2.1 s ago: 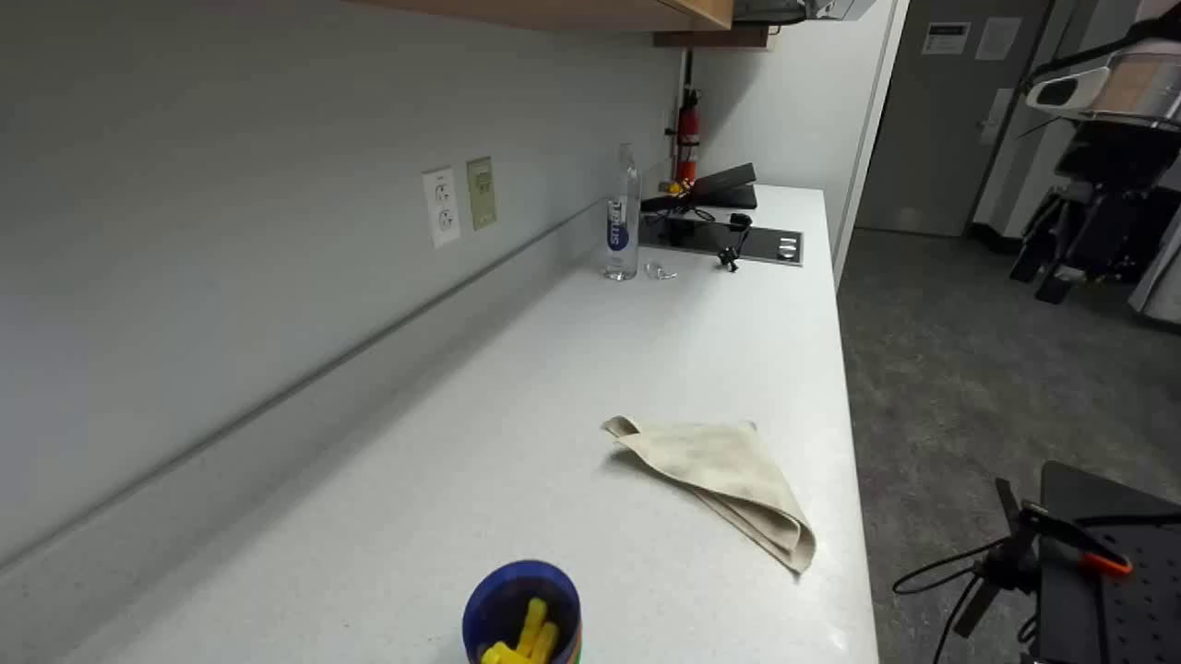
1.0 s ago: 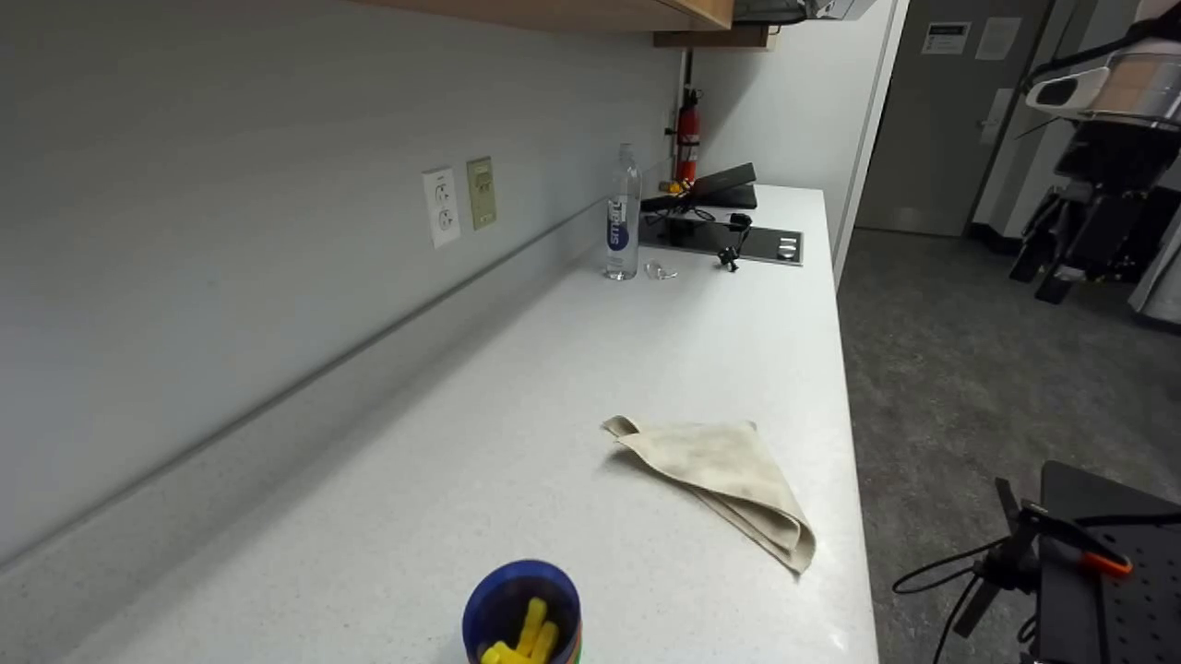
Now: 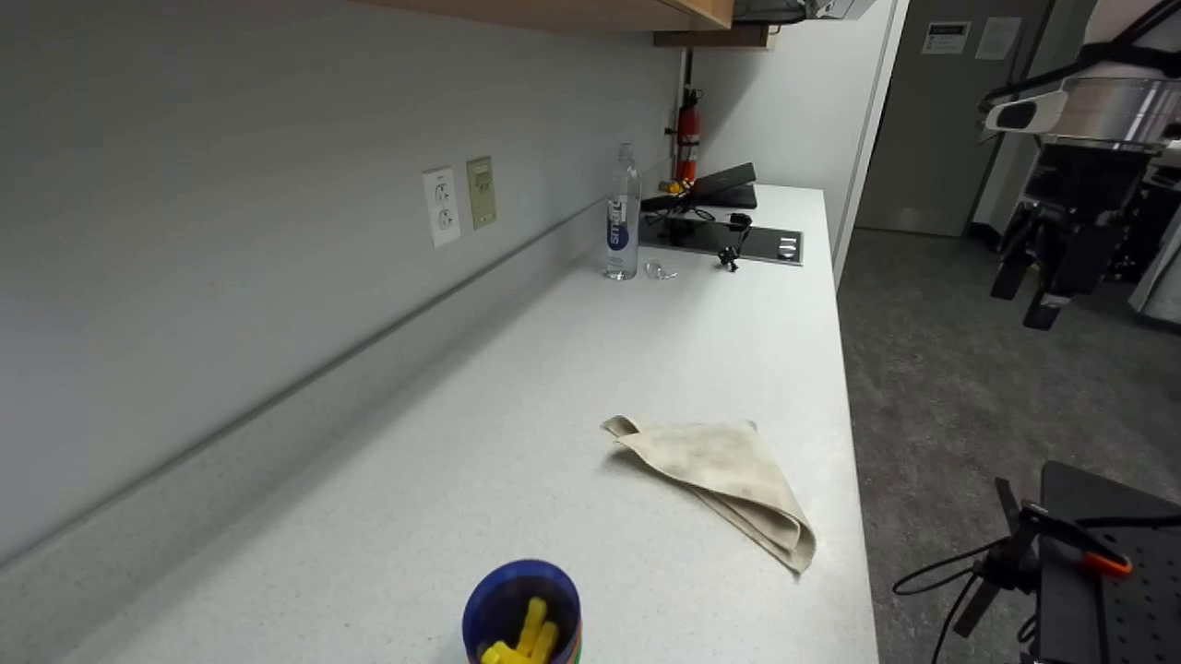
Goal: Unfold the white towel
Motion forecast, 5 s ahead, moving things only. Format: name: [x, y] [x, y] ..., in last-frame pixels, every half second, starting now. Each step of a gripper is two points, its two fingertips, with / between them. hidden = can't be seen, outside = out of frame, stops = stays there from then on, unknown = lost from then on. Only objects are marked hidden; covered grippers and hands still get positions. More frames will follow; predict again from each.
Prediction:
gripper: [1003, 296]/[1034, 324] [964, 327]/[1012, 369] [898, 362]/[958, 418] [890, 365]/[949, 422] [846, 362]/[897, 420] [753, 384]/[790, 443] [671, 393]/[699, 453] [658, 391]/[684, 451] [652, 412]/[676, 472] [621, 427]/[641, 486] [610, 424]/[626, 481]

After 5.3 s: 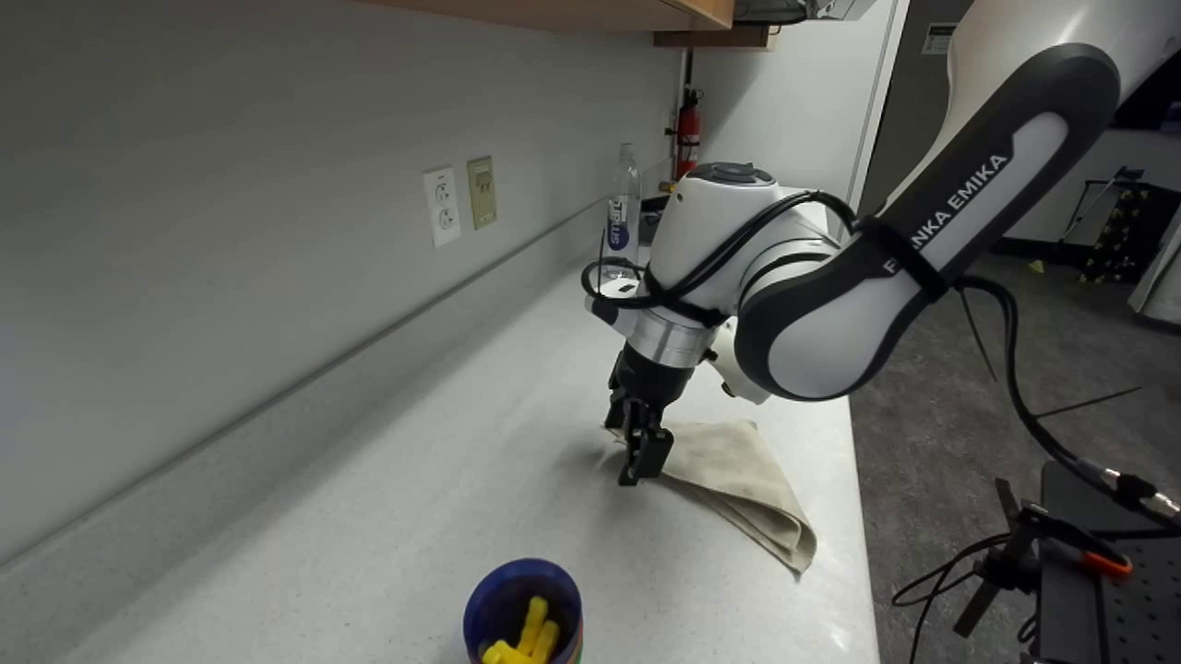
off-white cloth towel: [727, 476] [727, 476] [727, 476] [727, 474] [730, 472] [740, 472] [761, 472] stops
gripper: [612, 428]/[626, 481] [624, 432]/[636, 481] [633, 449]/[638, 470] [633, 445]/[633, 447] [683, 414]/[684, 415] [769, 405]/[770, 406] [822, 400]/[823, 402] [844, 402]/[845, 404] [848, 409]/[849, 411] [852, 397]/[871, 420] [826, 367]/[866, 417]

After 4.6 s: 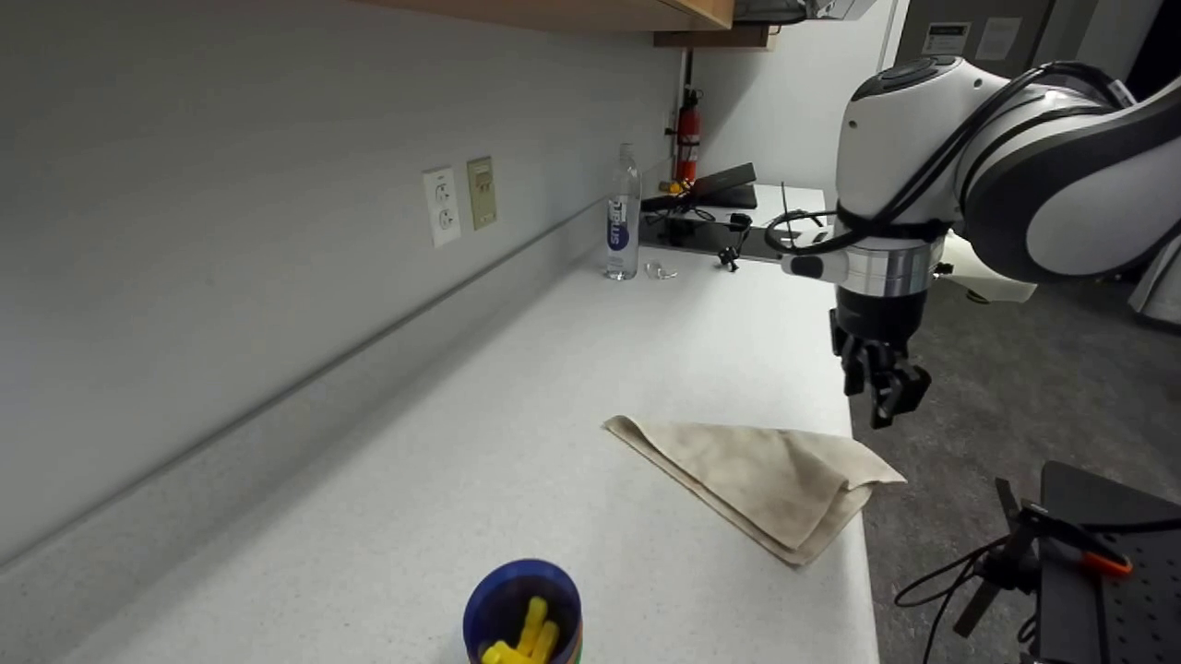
off-white cloth towel: [764, 480] [764, 480] [764, 480] [764, 480] [764, 480] [764, 480] [759, 477] [725, 458] [696, 444] [686, 442] [679, 441]
gripper: [854, 393]/[877, 421] [806, 354]/[843, 405] [729, 329]/[752, 380] [705, 380]/[716, 416] [695, 417]/[696, 423] [696, 434]/[696, 435] [679, 444]/[679, 444] [654, 429]/[654, 429] [614, 413]/[614, 413] [603, 414]/[603, 415] [586, 402]/[586, 403]

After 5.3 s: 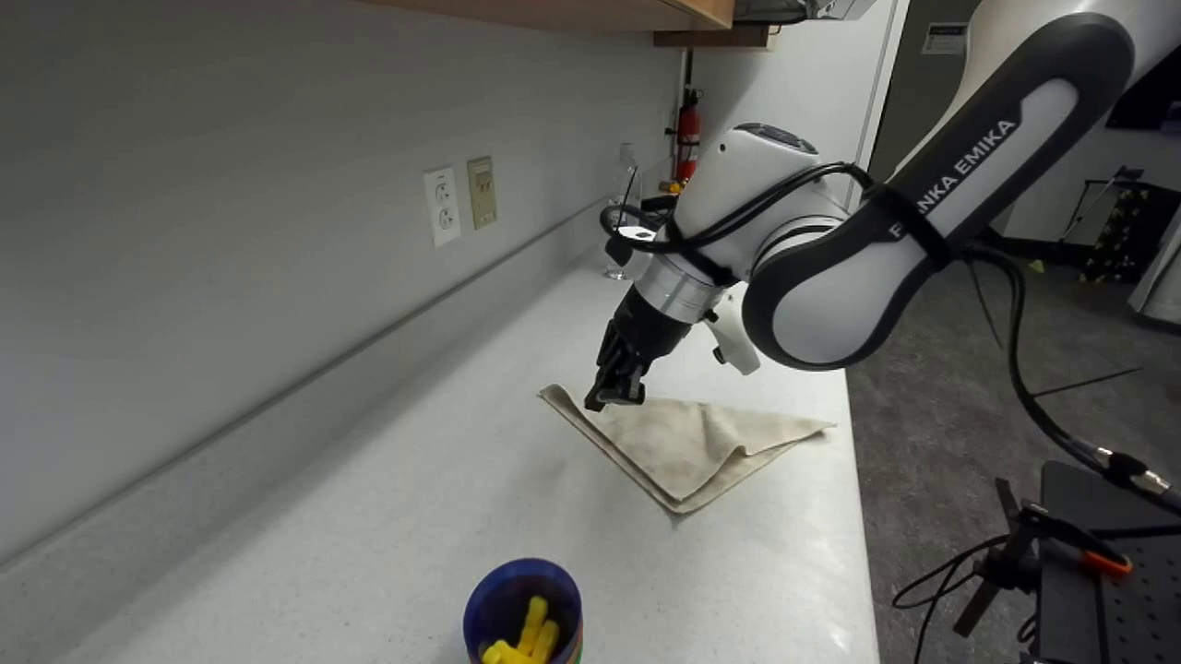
gripper: [592, 406]/[592, 407] [642, 417]/[642, 418] [686, 417]/[690, 426] [705, 411]/[725, 450] [731, 397]/[766, 449] [726, 402]/[760, 457] [719, 405]/[752, 461] [710, 394]/[741, 452] [703, 403]/[730, 461] [694, 399]/[721, 457] [684, 389]/[709, 447]

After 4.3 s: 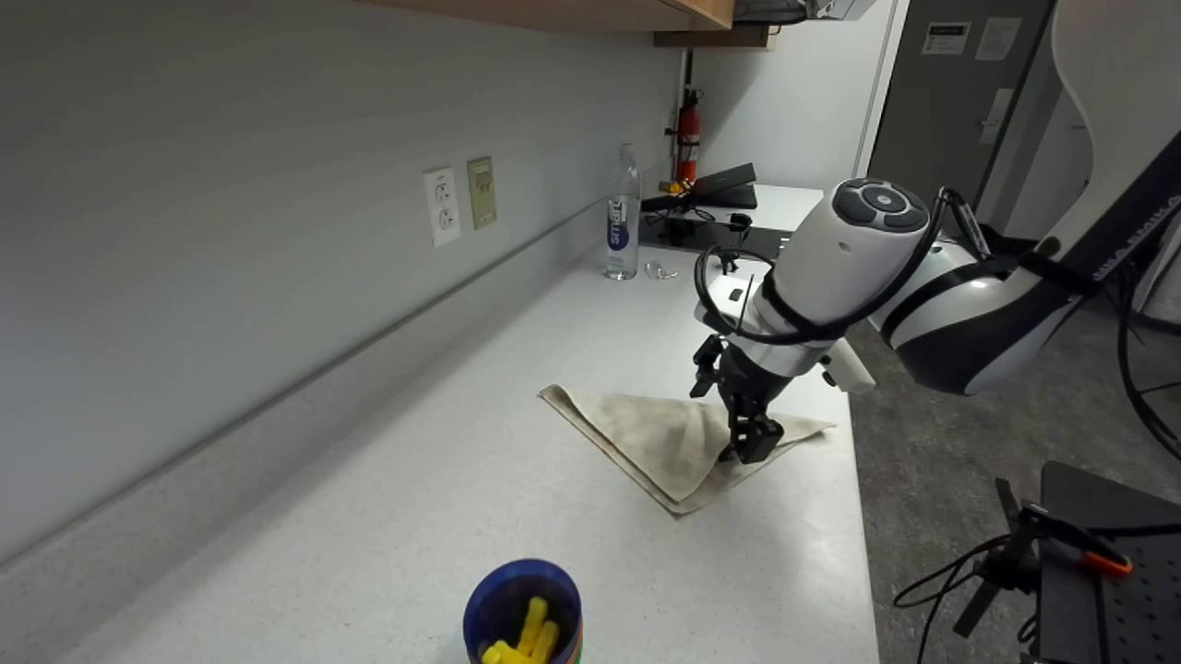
off-white cloth towel: [679, 441] [680, 440] [681, 439] [681, 430] [685, 406] [688, 419] stops
gripper: [697, 399]/[724, 458] [690, 396]/[716, 454] [680, 392]/[699, 437] [684, 384]/[688, 397] [704, 341]/[704, 342] [727, 348]/[729, 363] [726, 340]/[732, 383] [710, 325]/[719, 376] [694, 335]/[703, 386] [678, 337]/[687, 388] [669, 330]/[681, 381]

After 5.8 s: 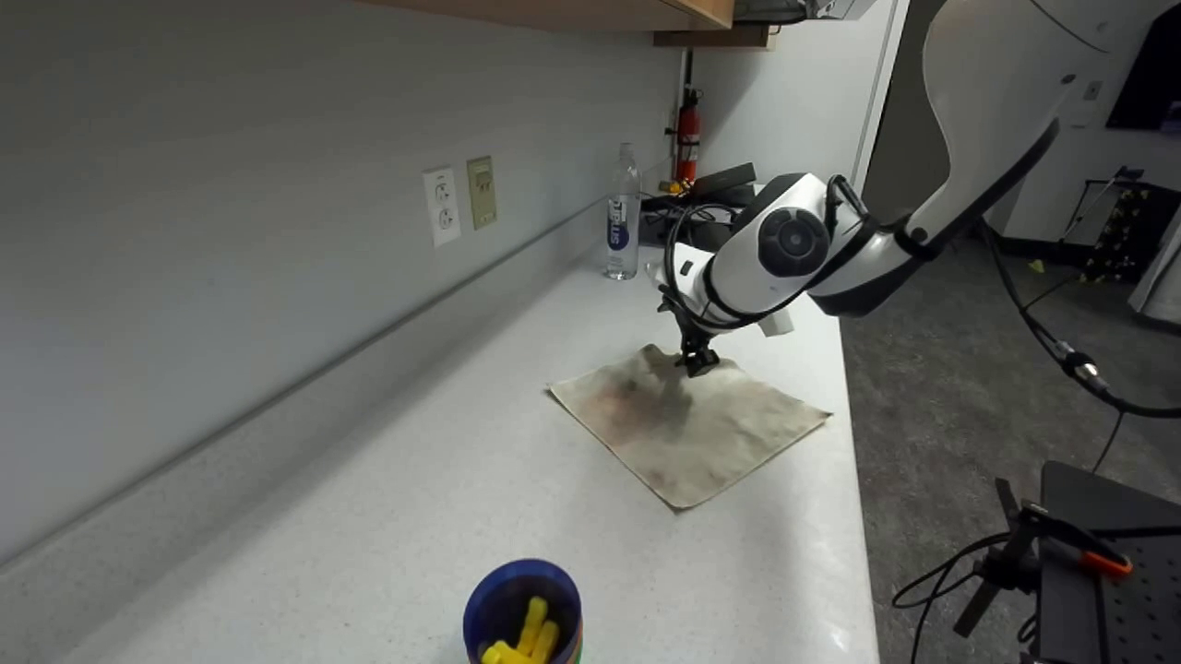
gripper: [663, 314]/[679, 364] [661, 299]/[677, 349] [652, 275]/[668, 323] [641, 273]/[655, 323] [644, 298]/[652, 350] [645, 310]/[650, 363] [637, 322]/[644, 376] [620, 343]/[632, 395] [616, 332]/[629, 381] [614, 315]/[627, 366] [613, 233]/[629, 294]

